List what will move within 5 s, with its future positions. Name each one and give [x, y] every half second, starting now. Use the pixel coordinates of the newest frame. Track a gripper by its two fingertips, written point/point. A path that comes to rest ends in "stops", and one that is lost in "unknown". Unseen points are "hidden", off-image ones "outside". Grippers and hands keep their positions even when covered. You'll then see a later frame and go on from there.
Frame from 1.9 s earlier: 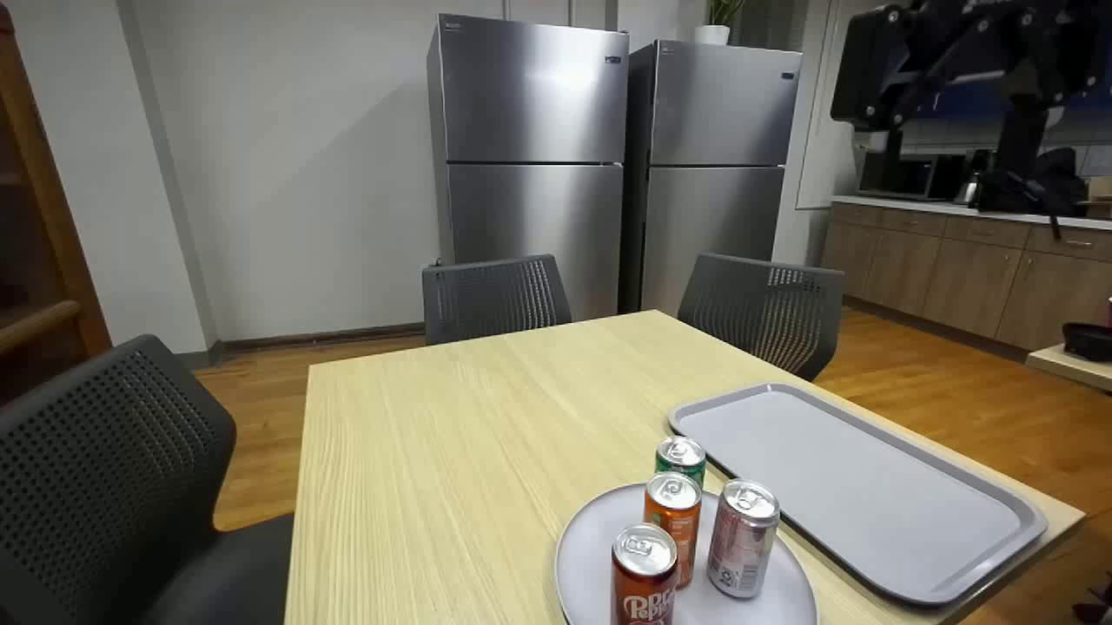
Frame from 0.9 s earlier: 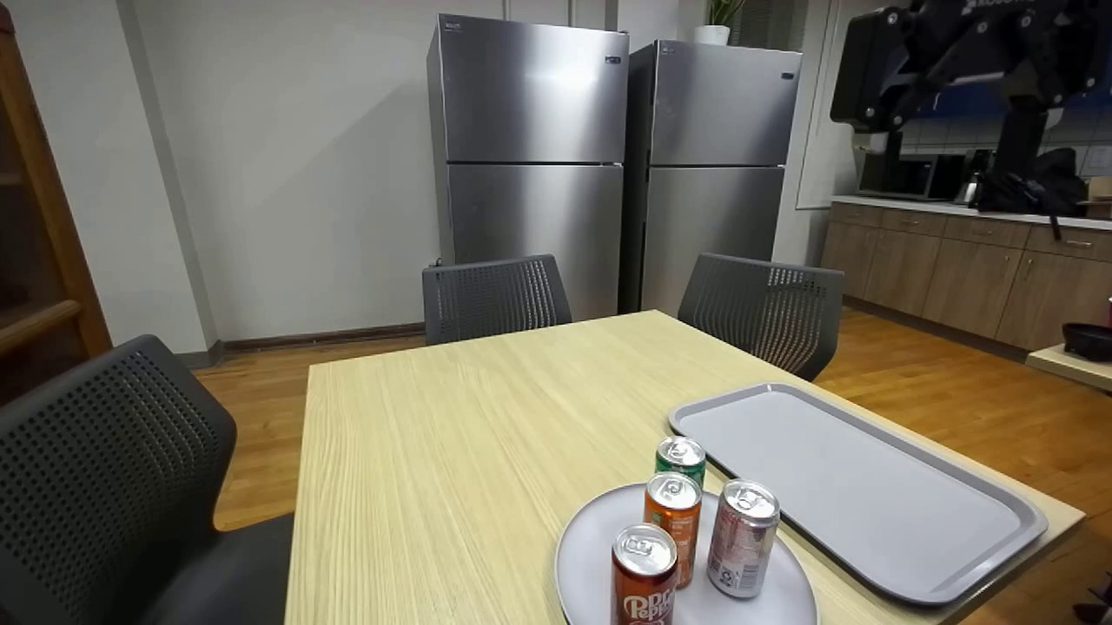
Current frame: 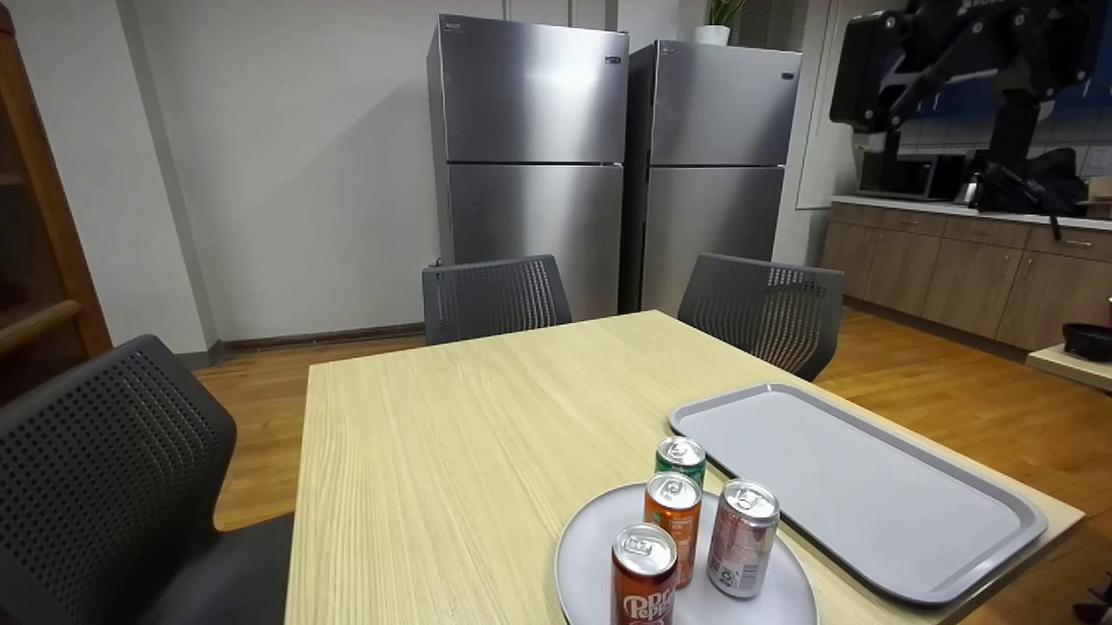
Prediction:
gripper: [994, 160]/[881, 185] [928, 199]/[828, 224] [860, 257]/[771, 276] [825, 319]/[746, 339] [818, 364]/[759, 396] [825, 380]/[775, 418] [826, 387]/[776, 425] [834, 419]/[800, 461] [824, 438]/[801, 486] [805, 445]/[795, 499] [778, 462]/[770, 519]

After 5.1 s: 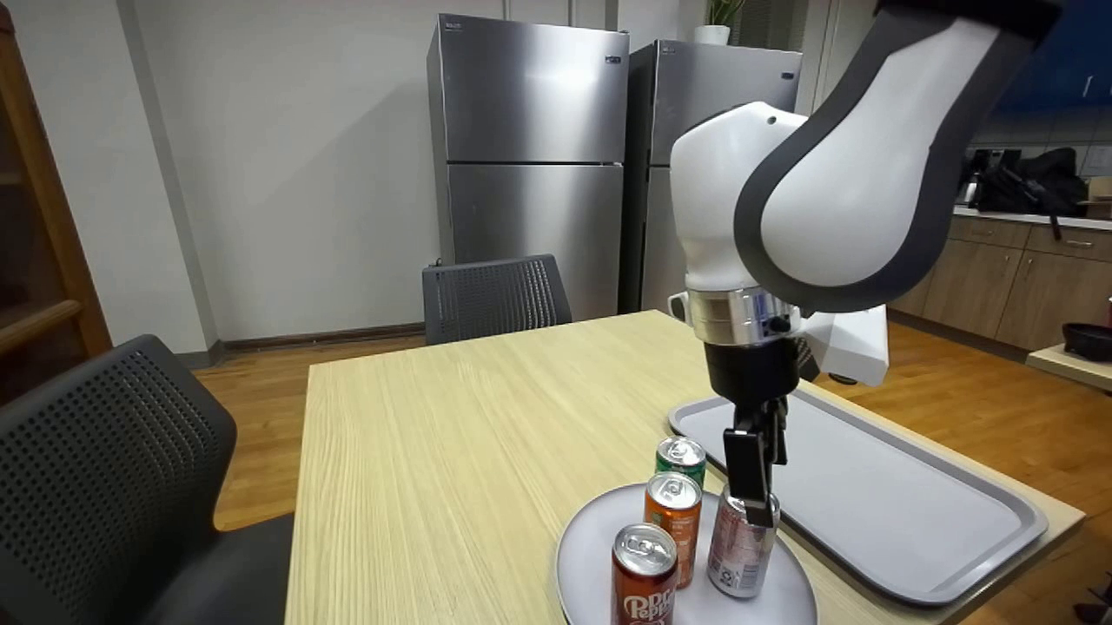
silver soda can: [742, 540] [742, 540] [742, 540] [742, 540] [741, 540] [739, 539] [732, 524] [735, 497] [777, 481] [836, 480] [887, 475]
gripper: [772, 463]/[764, 520] [754, 472]/[748, 530] [759, 484]/[753, 543] [762, 492]/[757, 552] [763, 506]/[759, 548] [763, 506]/[758, 546] [753, 498]/[740, 533] [760, 470]/[743, 500] [802, 457]/[782, 484] [868, 457]/[843, 479] [922, 457]/[890, 474]

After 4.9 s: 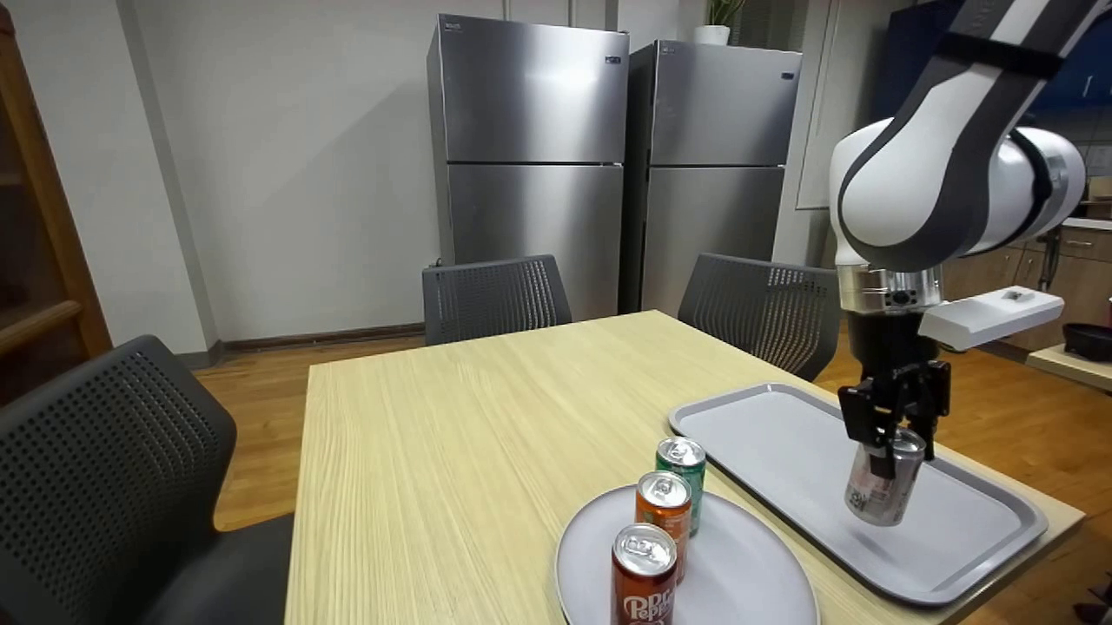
silver soda can: [884, 476] [902, 470] [921, 474] [932, 486] stops
gripper: [918, 458]/[887, 475] [935, 448]/[900, 463] [961, 458]/[922, 471] [971, 471]/[929, 483] [969, 438]/[908, 454] [933, 390]/[875, 404] [923, 386]/[866, 401] [911, 386]/[850, 398] [851, 390]/[784, 397] [809, 393]/[737, 394] [784, 402]/[710, 401]

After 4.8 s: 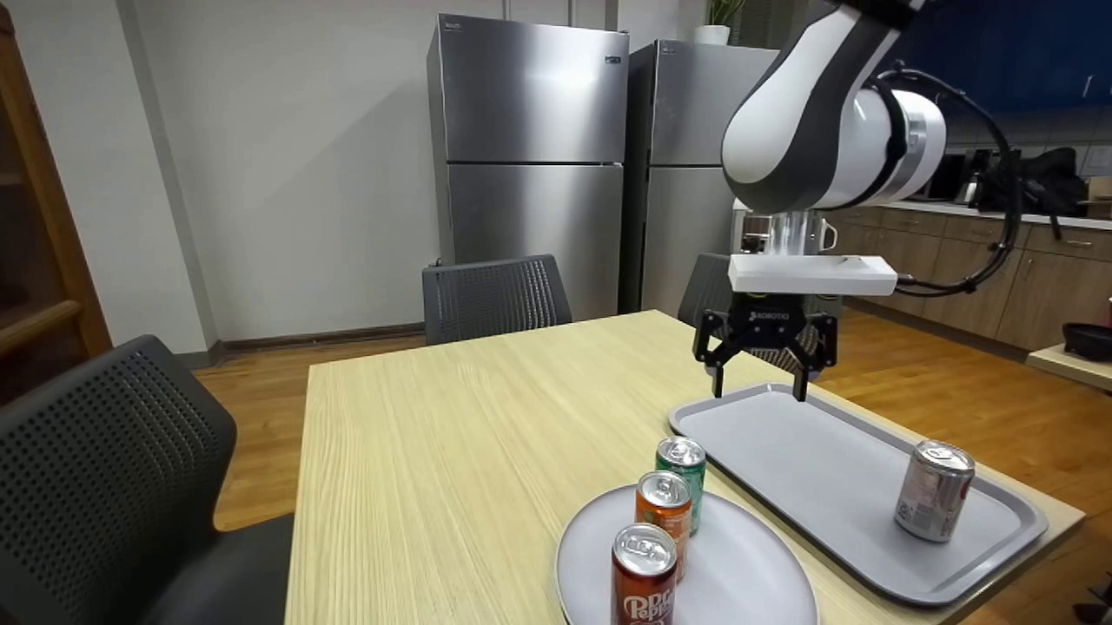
green soda can: [678, 488] [678, 488] [678, 488] [678, 488] [678, 488] [678, 488] [677, 487] [677, 483] [686, 455] [695, 426] [703, 407]
gripper: [795, 397]/[721, 396] [763, 410]/[690, 408] [734, 421]/[662, 419] [719, 440]/[646, 438] [716, 459]/[642, 460] [715, 465]/[641, 465] [703, 472]/[654, 472] [703, 469]/[654, 469] [712, 442]/[665, 440] [718, 414]/[674, 411] [727, 396]/[684, 391]

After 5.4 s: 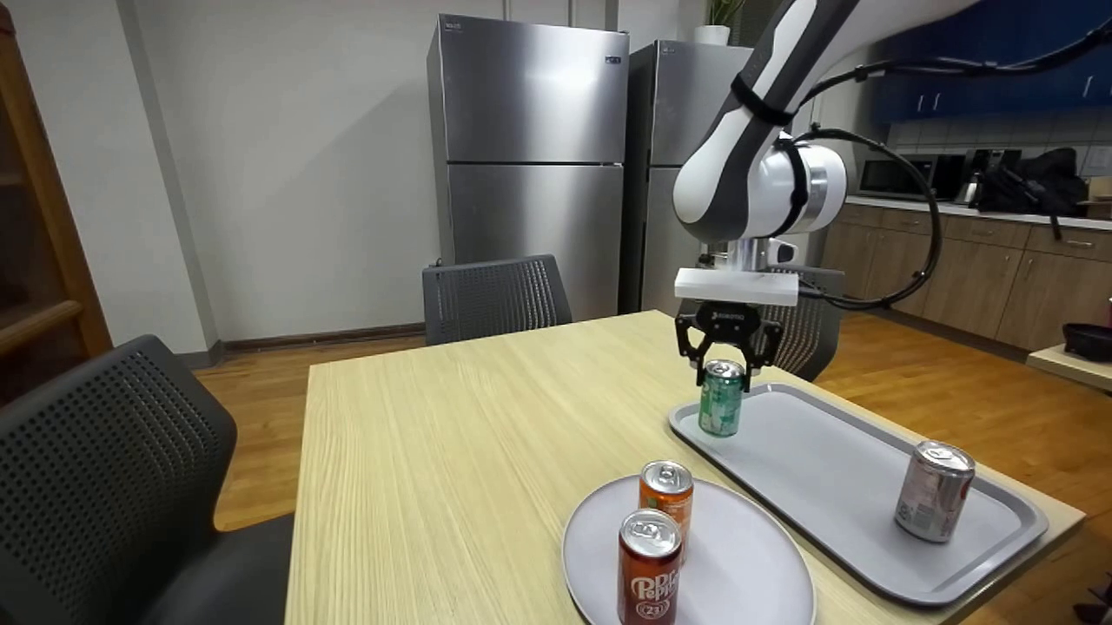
gripper: [744, 389]/[702, 385] [757, 394]/[717, 389] [758, 398]/[719, 393] [766, 388]/[708, 381] [764, 360]/[706, 352] [768, 349]/[706, 342] [760, 358]/[693, 353] [757, 363]/[689, 359] [758, 363]/[690, 360] [757, 364]/[689, 360] [735, 371]/[665, 366]

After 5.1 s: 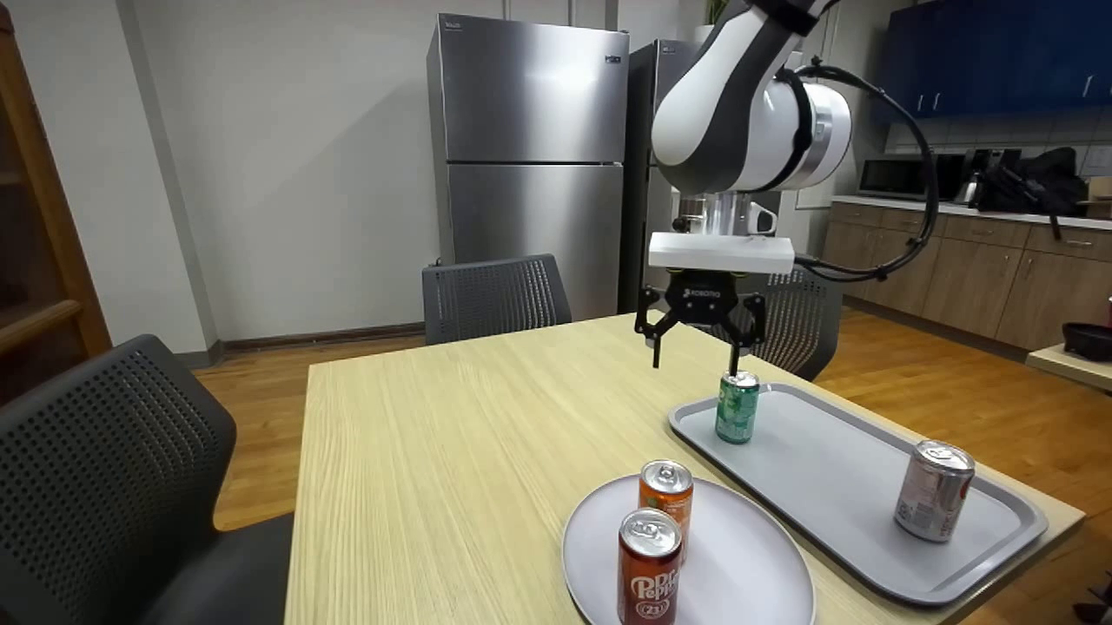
orange soda can: [664, 516] [664, 516] [664, 516] [664, 516] [664, 516] [664, 516] [664, 516] [664, 516] [664, 516] [667, 497] [669, 481]
gripper: [729, 373]/[660, 367] [701, 391]/[628, 384] [688, 412]/[614, 405] [690, 438]/[614, 432] [701, 452]/[623, 447] [713, 474]/[632, 471] [717, 491]/[634, 488] [713, 488]/[632, 483] [704, 495]/[634, 490] [691, 494]/[637, 490] [699, 459]/[648, 453]

